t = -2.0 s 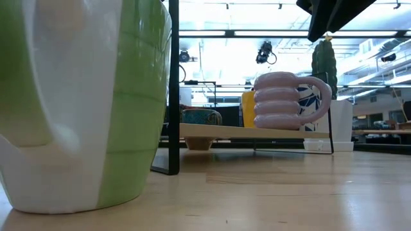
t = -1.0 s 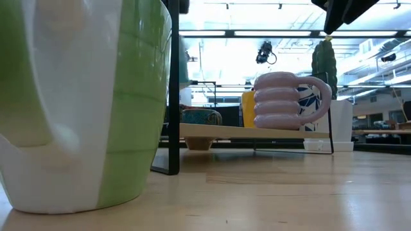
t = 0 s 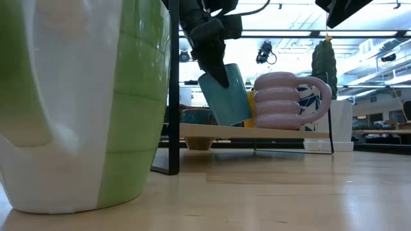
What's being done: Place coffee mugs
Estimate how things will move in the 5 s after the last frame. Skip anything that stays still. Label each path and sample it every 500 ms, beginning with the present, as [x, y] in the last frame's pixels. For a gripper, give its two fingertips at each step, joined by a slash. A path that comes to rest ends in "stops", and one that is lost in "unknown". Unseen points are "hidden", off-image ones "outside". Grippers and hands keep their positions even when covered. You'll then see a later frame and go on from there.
dark teal mug: [225, 95] [228, 98] [229, 99] [232, 100] [236, 101] stops
robot's left gripper: [227, 94]/[227, 93] [229, 99]/[229, 99] [229, 100]/[230, 99] [230, 97]/[230, 97] [235, 77]/[236, 76] [202, 50]/[201, 46] [149, 46]/[148, 43] [109, 87]/[109, 86] [107, 106]/[108, 107] [105, 122]/[106, 123] [105, 131]/[106, 132]
robot's right gripper: [347, 16]/[330, 28] [353, 11]/[334, 25] [352, 11]/[334, 25] [352, 11]/[334, 25] [352, 11]/[334, 25] [352, 11]/[334, 24] [353, 9]/[334, 23] outside/[326, 9] outside outside outside

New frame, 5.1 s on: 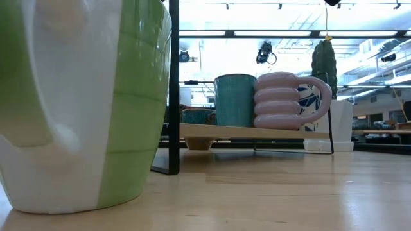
light blue faceted mug: hidden hidden [161, 69] [177, 85] [188, 92] [194, 93] [200, 94] stops
robot's left gripper: [105, 131]/[106, 132] [123, 111]/[123, 111] [172, 72]/[172, 71] [190, 84]/[190, 83] [200, 89]/[202, 88] [204, 94]/[205, 92] [205, 93]/[206, 92] [208, 93]/[209, 91] stops
robot's right gripper: outside outside outside/[327, 3] outside/[345, 5] outside/[346, 3] stops

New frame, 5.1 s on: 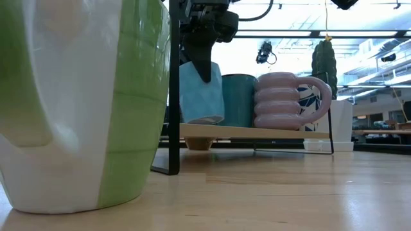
light blue faceted mug: [201, 93] [196, 99] [199, 101] stops
robot's left gripper: [208, 93]/[209, 91] [202, 101]/[203, 101] [207, 107]/[207, 107] [207, 108]/[209, 107] [207, 107]/[211, 105] [216, 77]/[222, 70] [207, 51]/[209, 45] [149, 41]/[146, 33] outside outside outside
robot's right gripper: outside/[346, 1] outside outside outside outside outside outside outside outside outside/[320, 3] [284, 6]/[272, 13]

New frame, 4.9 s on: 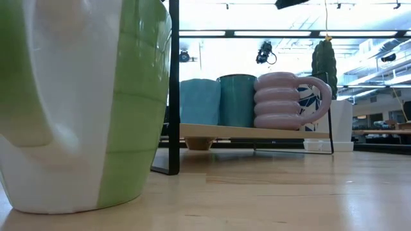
robot's right gripper: [291, 1]/[278, 8] [274, 5]/[263, 12] [272, 4]/[261, 11] [274, 4]/[262, 12] [274, 4]/[263, 12] [275, 2]/[263, 11] [275, 2]/[263, 11] [275, 2]/[263, 11] [278, 6]/[267, 15] [289, 15]/[278, 25] [310, 3]/[299, 17]

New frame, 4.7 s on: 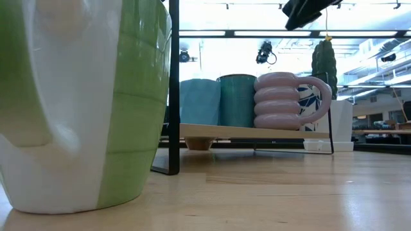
mauve mug: hidden [166, 10] [157, 52] [152, 81] [153, 88] [155, 91] stops
robot's left gripper: outside outside [165, 35]/[166, 33] [165, 70]/[165, 68] [166, 84]/[167, 83] [167, 88]/[168, 86] [166, 87]/[168, 84] [166, 80]/[171, 69] [170, 31]/[169, 22] [160, 27]/[156, 14] [143, 6]/outside
robot's right gripper: [298, 20]/[287, 30] outside/[302, 9] outside/[311, 2] outside/[314, 0] outside outside outside outside outside outside outside

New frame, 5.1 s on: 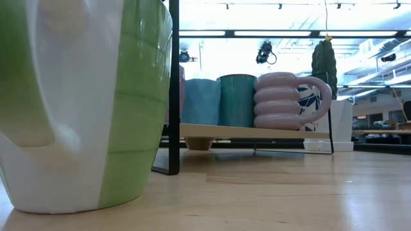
green and white striped mug: [73, 89] [73, 89] [73, 89] [74, 89] [76, 89] [79, 89] [86, 89] [97, 92] [94, 96] [87, 97] [87, 97]
robot's left gripper: [138, 8]/outside [118, 16]/outside [109, 35]/[95, 17] [107, 37]/[95, 18] [106, 42]/[94, 23] [104, 45]/[93, 26] [103, 48]/[92, 29] stops
robot's right gripper: outside outside outside outside outside outside [87, 10]/[110, 41] [108, 25]/[122, 47] [93, 9]/[111, 33] outside outside

